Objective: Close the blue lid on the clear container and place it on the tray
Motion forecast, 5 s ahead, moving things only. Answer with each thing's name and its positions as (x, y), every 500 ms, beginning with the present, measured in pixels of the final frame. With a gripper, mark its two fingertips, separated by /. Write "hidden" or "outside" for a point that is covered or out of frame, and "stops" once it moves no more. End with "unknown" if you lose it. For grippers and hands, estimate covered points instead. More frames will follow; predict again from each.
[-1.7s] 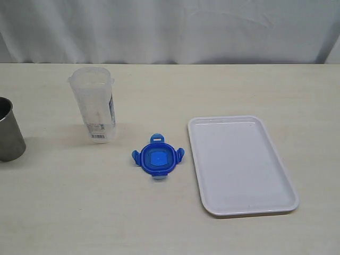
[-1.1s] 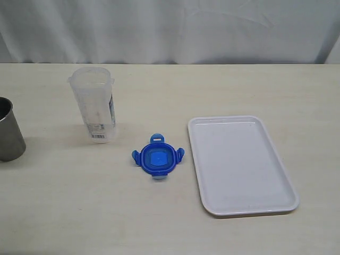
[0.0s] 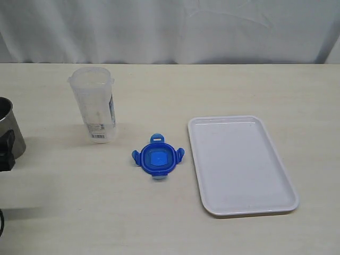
steel cup: (4, 129) (4, 129) (4, 129) (4, 129) (4, 129) (7, 128) (10, 126) (13, 120) (23, 93) (34, 71) (42, 54)
robot's left gripper: outside/(11, 133) outside/(16, 134) outside/(20, 134) outside/(23, 122) outside/(25, 129) outside/(25, 129) outside/(26, 129) outside/(32, 121) (11, 96)/(46, 97) (26, 71)/(59, 75) (32, 52)/(64, 60)

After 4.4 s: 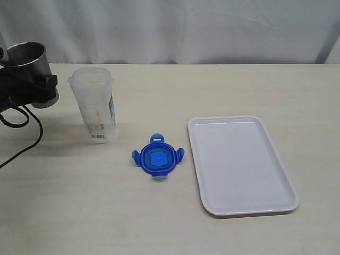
steel cup: (33, 74) (40, 58) (46, 50) (50, 48) (53, 47) (55, 47) (56, 47) (57, 48) stops
robot's left gripper: (23, 76)/(56, 78) (31, 56)/(63, 62) (43, 46)/(73, 58) (45, 41)/(74, 61) (46, 39)/(74, 63) (48, 37)/(74, 65) (49, 36)/(74, 66) stops

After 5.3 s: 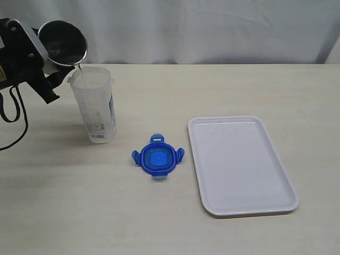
steel cup: (59, 49) (52, 44) (35, 36) (45, 55) (49, 66) (51, 70) stops
robot's left gripper: (51, 34)/(72, 68) (49, 36)/(74, 66) (24, 35)/(58, 43) (32, 53)/(61, 54) (42, 69)/(69, 72) (42, 69)/(69, 72) (39, 70)/(72, 74) (36, 79)/(70, 82) (30, 74)/(66, 77) (8, 71)/(48, 72) (1, 67)/(18, 66)

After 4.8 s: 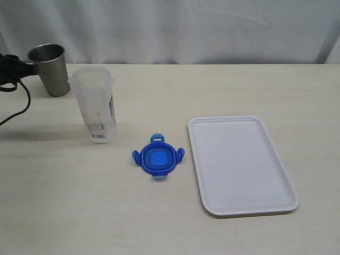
robot's left gripper: (7, 67)/(26, 66) outside/(9, 65) (52, 118)/(69, 119) (109, 172)/(125, 175) (122, 174)/(137, 174) (125, 162)/(141, 159) (124, 164)/(139, 161) (126, 161)/(141, 158) (131, 158)/(146, 155) (132, 159)/(146, 156) (136, 160)/(151, 157)

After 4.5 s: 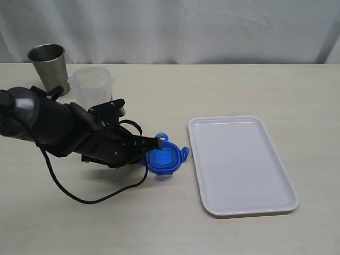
blue lid: (163, 157) (163, 157) (163, 158) (161, 148) (159, 132) (156, 115) (145, 27) (102, 14) (95, 27) (97, 41) (97, 44)
robot's left gripper: (132, 159)/(146, 156) (136, 160)/(151, 157) (136, 159)/(148, 156) (142, 157)/(146, 157) (155, 143)/(158, 143) (145, 101)/(148, 103) outside/(131, 3) outside (83, 2)/(85, 7) (88, 18)/(89, 23) (88, 22)/(90, 27)

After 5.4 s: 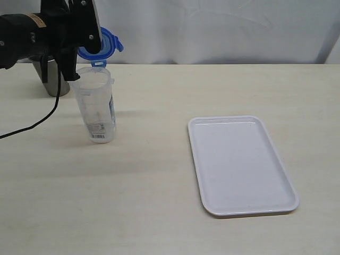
blue lid: (96, 45) (94, 41) (93, 44) (92, 48) (90, 54) (90, 52) (90, 49) (90, 46) (90, 43) (89, 42) (88, 41)
robot's left gripper: (89, 23)/(90, 28) (86, 19)/(87, 24) (86, 25)/(87, 30) (85, 26)/(86, 31) (83, 35)/(84, 40) (82, 31)/(83, 36) (79, 33)/(80, 38) (63, 19)/(65, 24) (79, 25)/(81, 30) (72, 14)/(74, 19) (78, 27)/(79, 32)

